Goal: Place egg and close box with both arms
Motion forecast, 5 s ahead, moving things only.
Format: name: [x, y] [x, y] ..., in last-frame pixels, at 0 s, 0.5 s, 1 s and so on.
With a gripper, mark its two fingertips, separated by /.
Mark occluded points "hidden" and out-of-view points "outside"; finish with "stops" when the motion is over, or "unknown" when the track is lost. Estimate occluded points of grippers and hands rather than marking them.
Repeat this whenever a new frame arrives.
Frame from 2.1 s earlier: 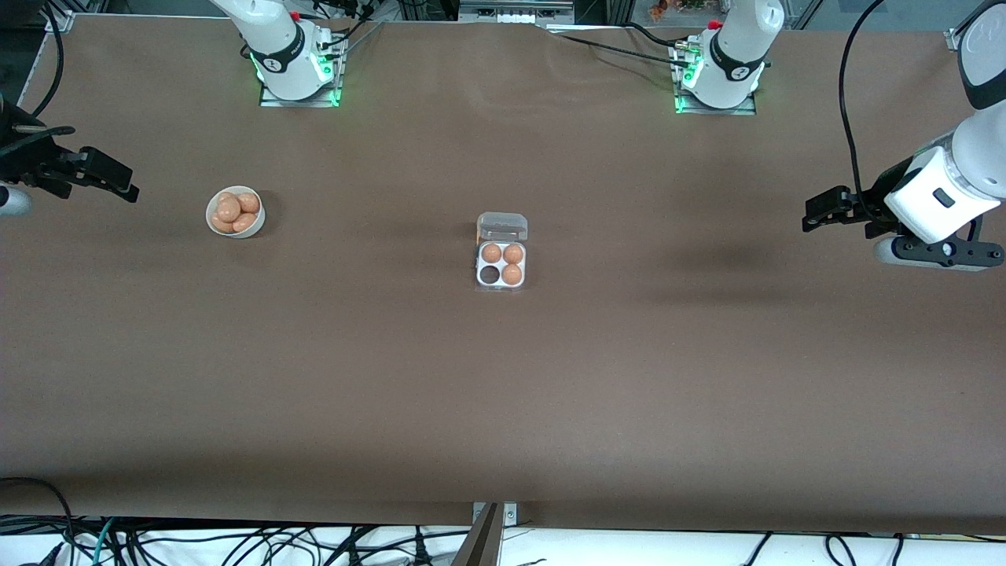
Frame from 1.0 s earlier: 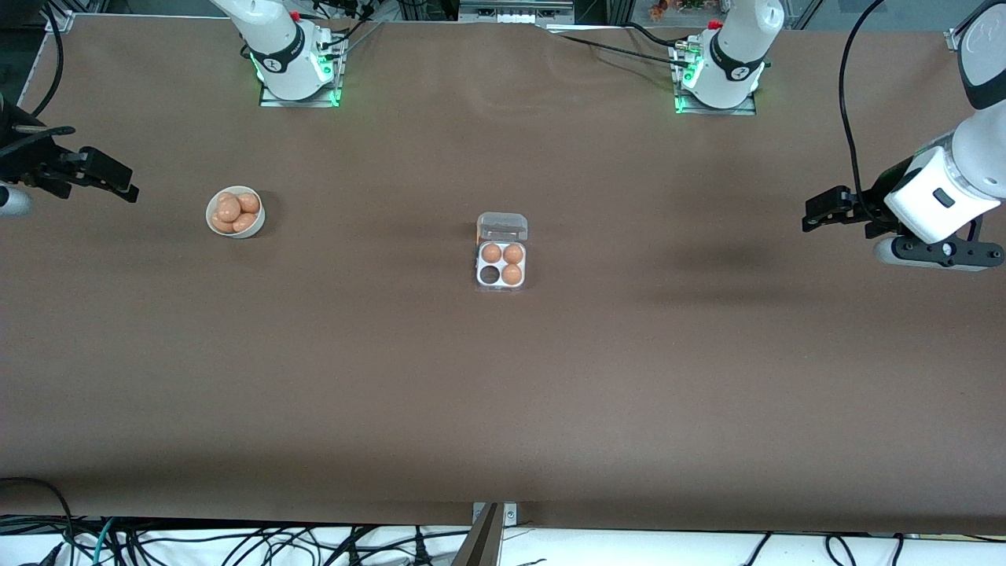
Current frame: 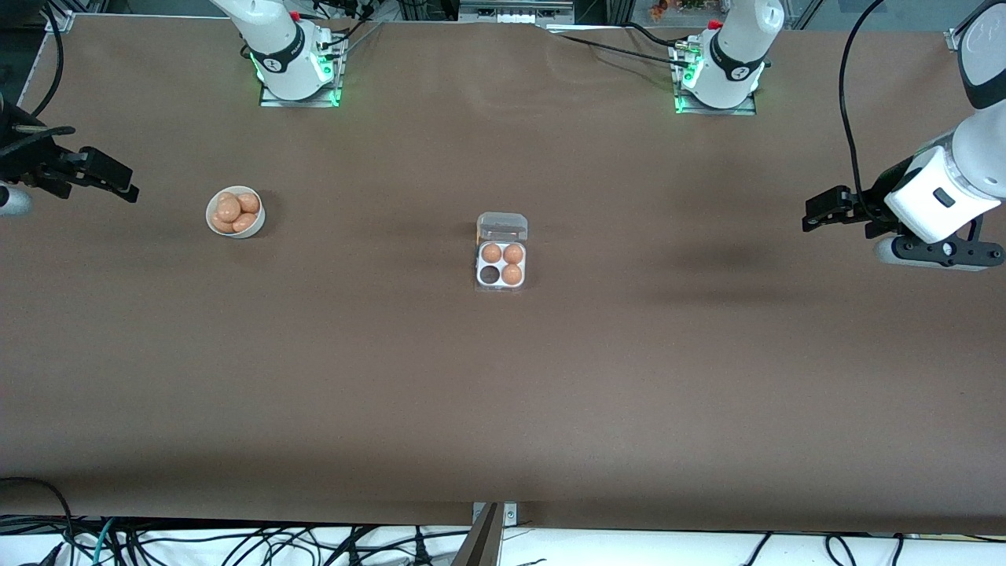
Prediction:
robot's right gripper: [71, 193]/[133, 197] [78, 195]/[139, 198] [126, 219]/[180, 216] [142, 221]/[194, 218] [142, 221]/[194, 218] [142, 221]/[194, 218] [148, 231]/[197, 227] [152, 233]/[199, 229] [164, 233]/[210, 229] [188, 233]/[231, 233] [199, 228]/[241, 228]

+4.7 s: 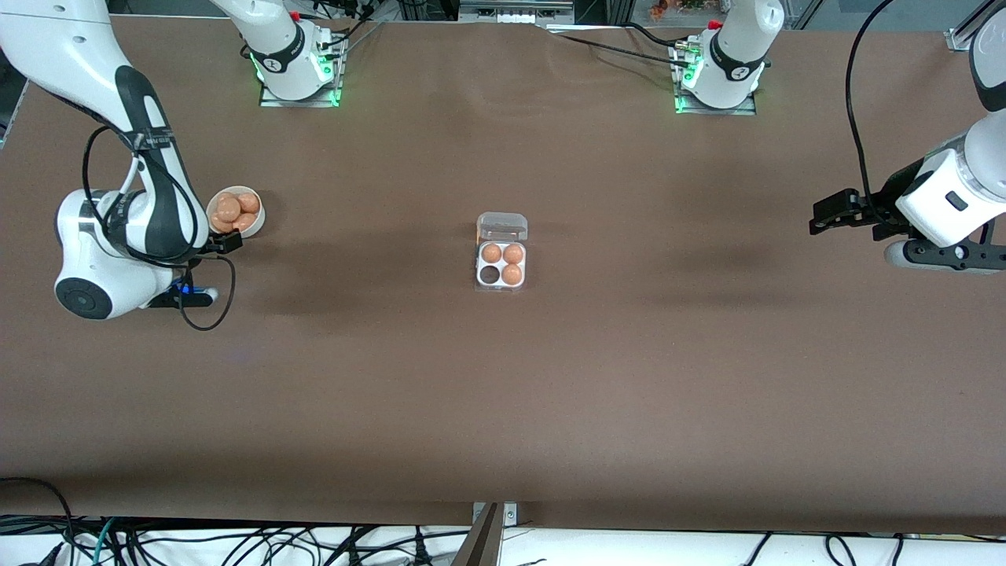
brown egg: [228, 209] [228, 209] [228, 209] [228, 209] [228, 209] [228, 209] [227, 211] [220, 219] [229, 237] [280, 261] hidden
robot's right gripper: [192, 233]/[235, 233] [201, 224]/[242, 224] [204, 216]/[244, 216] [208, 213]/[240, 214] [217, 212]/[238, 213] [218, 212]/[237, 212] [218, 216]/[237, 216] [210, 221]/[230, 221] [213, 244]/[235, 243] [261, 270]/[286, 270] [346, 285]/[370, 286]

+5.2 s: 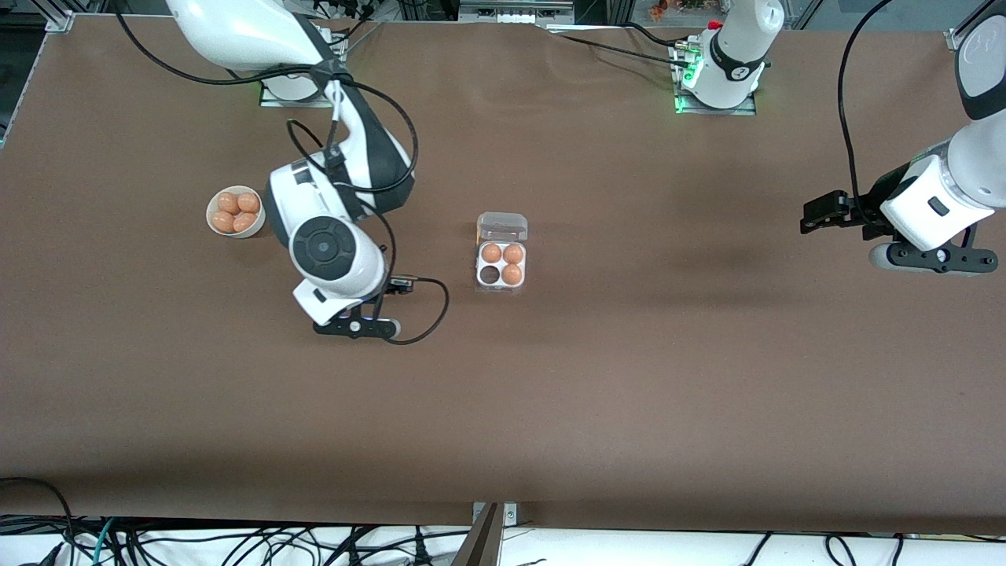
brown egg: hidden [459, 291] [477, 286] [485, 279] stops
robot's right gripper: [369, 288]/[392, 290] [434, 286]/[456, 288] [471, 286]/[492, 289] [482, 277]/[502, 280] [481, 273]/[500, 277] [476, 270]/[500, 274] [467, 268]/[508, 276] [438, 292]/[480, 302] [368, 324]/[410, 338] [265, 337]/[311, 346] [164, 278]/[217, 283]

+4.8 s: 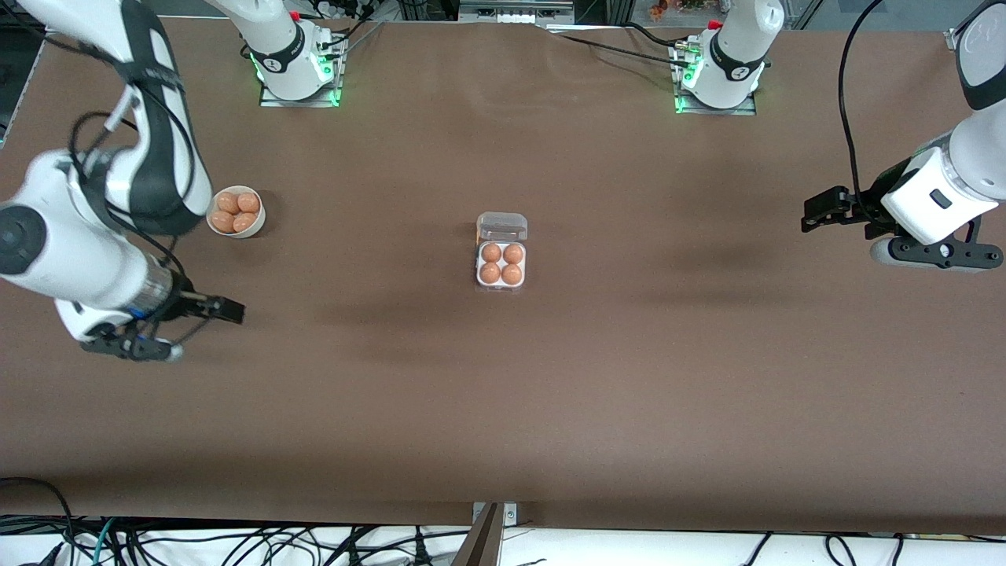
clear plastic egg box lid: [501, 226] [501, 226] [501, 226] [501, 226] [501, 226] [501, 226] [501, 226] [501, 226] [501, 231] [501, 239] [501, 249]
robot's left gripper: [805, 226]/[864, 232] [799, 222]/[857, 228] [765, 208]/[824, 216] [672, 178]/[730, 183] [574, 166]/[627, 169] [513, 135]/[559, 141] [494, 150]/[533, 153] [498, 168]/[504, 168] [502, 187]/[502, 187] [507, 210]/[507, 210] [508, 226]/[509, 226]
robot's right gripper: [187, 310]/[236, 316] [117, 215]/[178, 221] [67, 164]/[131, 174] [87, 175]/[147, 185] stops

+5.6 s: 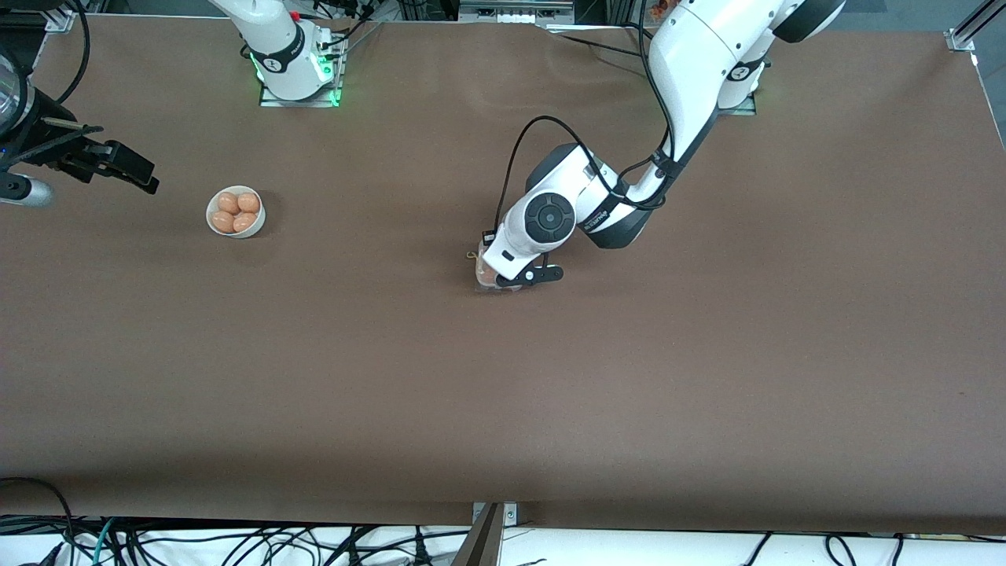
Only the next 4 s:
robot's left gripper: [507, 238]/[507, 238] [503, 243]/[512, 242] [504, 245]/[544, 241] [554, 230]/[604, 228] [630, 229]/[684, 232] [727, 222]/[784, 230] [795, 204]/[852, 214] [815, 194]/[873, 206] [829, 180]/[890, 192]

